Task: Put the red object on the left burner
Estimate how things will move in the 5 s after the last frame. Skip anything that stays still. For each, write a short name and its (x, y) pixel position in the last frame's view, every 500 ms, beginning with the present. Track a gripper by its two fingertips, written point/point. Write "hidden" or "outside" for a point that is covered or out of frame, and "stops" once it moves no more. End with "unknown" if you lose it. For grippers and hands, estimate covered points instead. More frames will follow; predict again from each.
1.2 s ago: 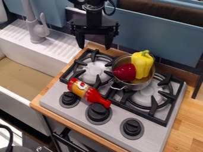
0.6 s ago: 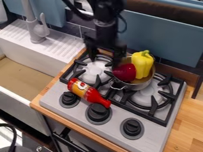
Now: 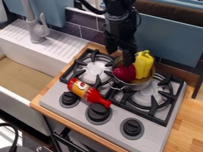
dark red cone-shaped vegetable: (125, 72) (125, 72) (124, 70) (124, 69) (125, 69) (124, 68) (118, 58) (94, 50) (81, 49) (82, 55) (84, 57)
yellow bell pepper: (142, 64) (142, 64) (142, 63) (140, 60) (138, 60) (138, 61) stops
black robot gripper: (110, 54)/(127, 66) (115, 57)/(132, 70) (115, 61)/(131, 73) (115, 67)/(131, 78) (116, 68)/(131, 79) (117, 65)/(130, 76) (111, 55)/(124, 66) (88, 48)/(101, 59) (74, 47)/(87, 57) (76, 53)/(88, 63) (78, 56)/(91, 66)

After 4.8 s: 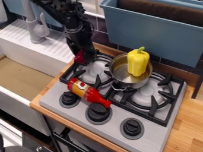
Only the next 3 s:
dark red cone-shaped vegetable: (82, 56) (88, 59) (91, 68) (91, 69) stops
black robot gripper: (76, 55)/(88, 64) (80, 59)/(95, 69) (82, 58)/(98, 69) (78, 52)/(95, 61) (73, 42)/(91, 51) (82, 39)/(101, 48) (87, 38)/(107, 47)

